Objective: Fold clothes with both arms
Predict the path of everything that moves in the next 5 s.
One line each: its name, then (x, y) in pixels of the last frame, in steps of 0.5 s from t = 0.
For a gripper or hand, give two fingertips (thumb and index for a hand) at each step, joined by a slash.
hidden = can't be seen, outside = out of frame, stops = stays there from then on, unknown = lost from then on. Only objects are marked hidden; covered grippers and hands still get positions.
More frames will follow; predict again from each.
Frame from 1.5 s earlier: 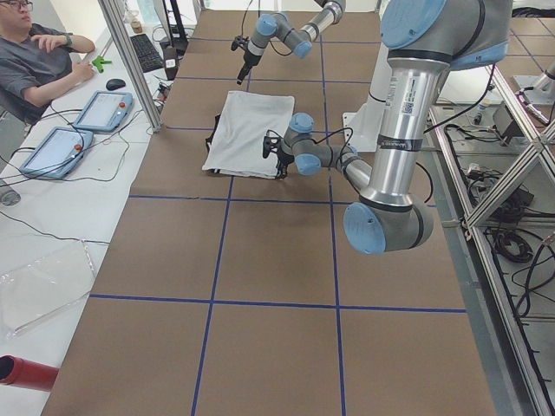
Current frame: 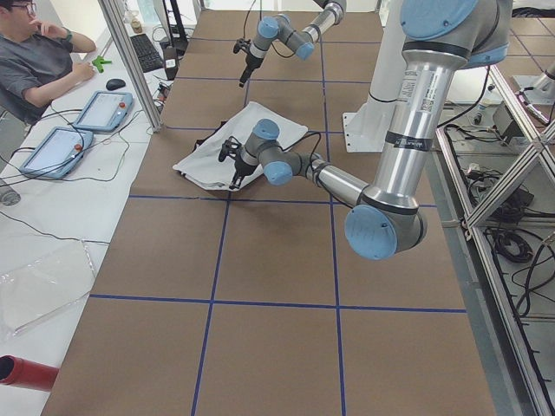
light grey garment with black trim: (240, 147) (233, 152) (225, 156) (217, 161) (217, 161) (217, 161) (219, 161) (224, 160) (239, 149) (254, 136) (254, 136)
human hand (bare wrist) on the left: (85, 62)/(94, 66) (58, 62)/(65, 67) (30, 62)/(36, 68) (3, 62)/(8, 68) outside outside outside outside outside outside outside
robot's left gripper: (234, 187)/(234, 187) (183, 189)/(183, 189) (168, 188)/(170, 186) (179, 185)/(187, 171) (183, 185)/(191, 168) (184, 185)/(192, 168) (186, 185)/(194, 168) (189, 184)/(196, 167) (191, 184)/(198, 167) stops
robot's right gripper: (241, 87)/(248, 77) (243, 89)/(249, 80) (244, 93)/(251, 84) (231, 110)/(241, 103) (222, 128)/(233, 121) (224, 131)/(231, 125) (226, 130)/(228, 128) (235, 125)/(235, 124) (269, 112)/(270, 112) (274, 106)/(274, 106) (266, 104)/(268, 99)

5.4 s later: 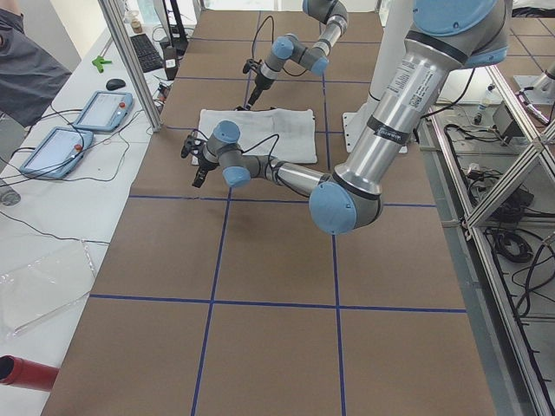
robot's left gripper: (195, 185)/(201, 167) (195, 185)/(202, 167) (196, 185)/(202, 168) (196, 185)/(203, 167) (197, 185)/(203, 167) (197, 184)/(203, 166) (207, 174)/(215, 156) (260, 162)/(263, 142) (296, 161)/(294, 142) (305, 164)/(302, 148) (311, 163)/(308, 148)
robot's right gripper: (249, 109)/(254, 100) (237, 115)/(242, 109) (237, 116)/(240, 112) (238, 114)/(238, 113) (235, 110)/(235, 110) (234, 109)/(235, 108) (241, 104)/(245, 98) (271, 92)/(276, 86) (287, 91)/(292, 87) stops

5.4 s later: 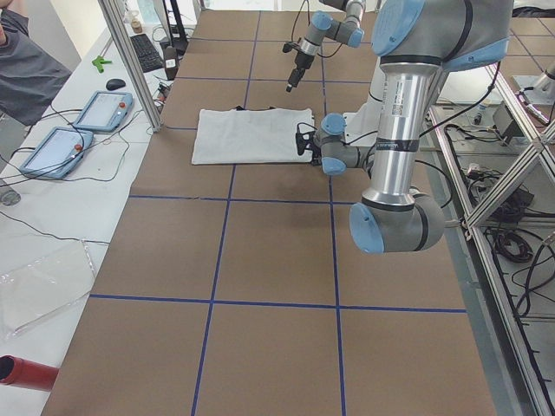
light grey garment with black trim: (254, 136) (254, 136) (254, 136) (254, 136) (254, 136) (254, 136) (254, 136) (254, 136) (254, 135) (259, 135) (272, 134)
robot's left gripper: (311, 162)/(309, 149) (312, 161)/(310, 150) (311, 155)/(310, 154) (310, 151)/(310, 150) (310, 150)/(310, 149) (310, 150)/(310, 149) (310, 150)/(310, 149) (310, 150)/(310, 149) (310, 149)/(310, 149) (318, 127)/(318, 126) (335, 97)/(335, 96)
robot's right gripper: (288, 92)/(294, 87) (289, 93)/(294, 88) (290, 95)/(297, 91) (296, 105)/(304, 101) (301, 115)/(308, 111) (303, 118)/(310, 114) (302, 119)/(309, 115) (301, 120)/(308, 117) (303, 118)/(304, 118) (310, 102)/(310, 102) (324, 75)/(325, 75)

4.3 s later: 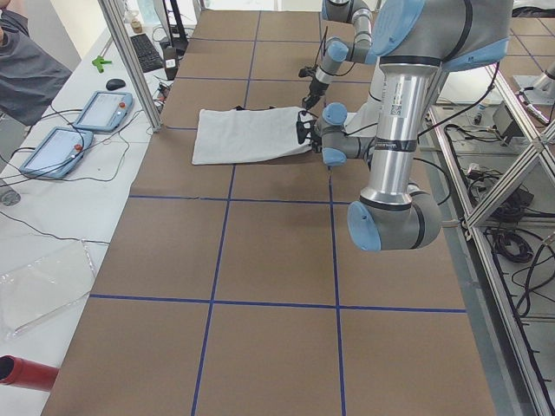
light grey garment with black trim: (254, 135) (267, 134) (280, 133) (284, 134) (280, 137) (277, 140) stops
human hand (with wristwatch) on the right: outside outside outside outside outside outside outside (32, 64)/(34, 77) (39, 76)/(38, 87) (45, 87)/(42, 97) (49, 96)/(45, 104)
robot's left gripper: (312, 141)/(312, 141) (331, 105)/(331, 104) (327, 97)/(327, 97) (296, 115)/(296, 114) (269, 134)/(269, 133) (255, 148)/(255, 148) (252, 150)/(252, 149) (244, 156)/(247, 144) (240, 159)/(244, 142) stops
robot's right gripper: (304, 113)/(304, 112) (322, 81)/(322, 81) (320, 78)/(321, 78) (296, 93)/(297, 93) (278, 103)/(279, 102) (266, 111)/(267, 110) (259, 112)/(259, 111) (250, 108)/(256, 102) (251, 116)/(259, 107) (251, 122)/(257, 116) (254, 123)/(258, 119)

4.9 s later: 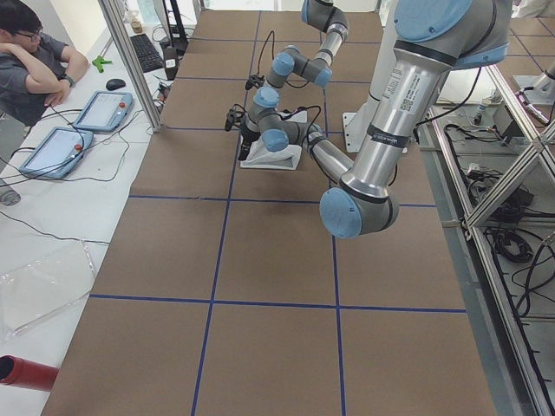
human hand (bare wrist) on the left: (5, 49)/(0, 46) (8, 50)/(9, 46) (10, 51)/(17, 47) (12, 51)/(22, 47) (9, 52)/(12, 48) (6, 52)/(3, 48) stops
robot's left gripper: (240, 159)/(245, 142) (240, 159)/(245, 142) (241, 159)/(245, 142) (241, 158)/(246, 141) (253, 160)/(256, 140) (280, 160)/(281, 141) (287, 159)/(288, 143) (289, 153)/(289, 151) (290, 157)/(290, 156) stops
robot's right gripper: (254, 124)/(258, 118) (253, 119)/(253, 119) (242, 112)/(243, 112) (237, 113)/(240, 108) (232, 103)/(238, 92) (234, 99)/(240, 89) stops

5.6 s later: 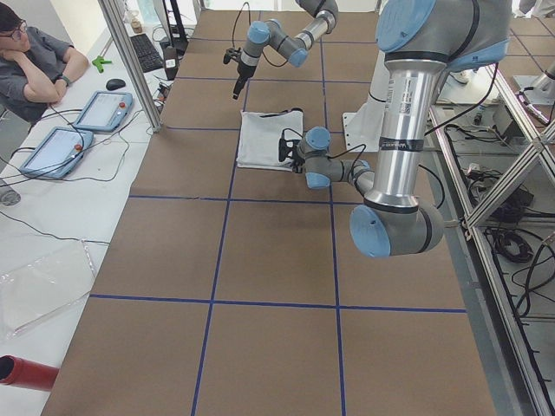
robot's left gripper: (292, 163)/(292, 161) (295, 159)/(296, 142) (290, 154)/(290, 137) (288, 167)/(288, 149) (290, 165)/(290, 146) (279, 186)/(284, 165) (248, 246)/(263, 225) (238, 293)/(253, 267) (254, 305)/(265, 275) stops
robot's right gripper: (235, 99)/(241, 89) (235, 99)/(241, 89) (236, 100)/(242, 89) (236, 100)/(242, 89) (237, 99)/(243, 88) (249, 74)/(250, 63) (264, 35)/(261, 25) (276, 13)/(273, 4) (289, 10)/(287, 2) stops

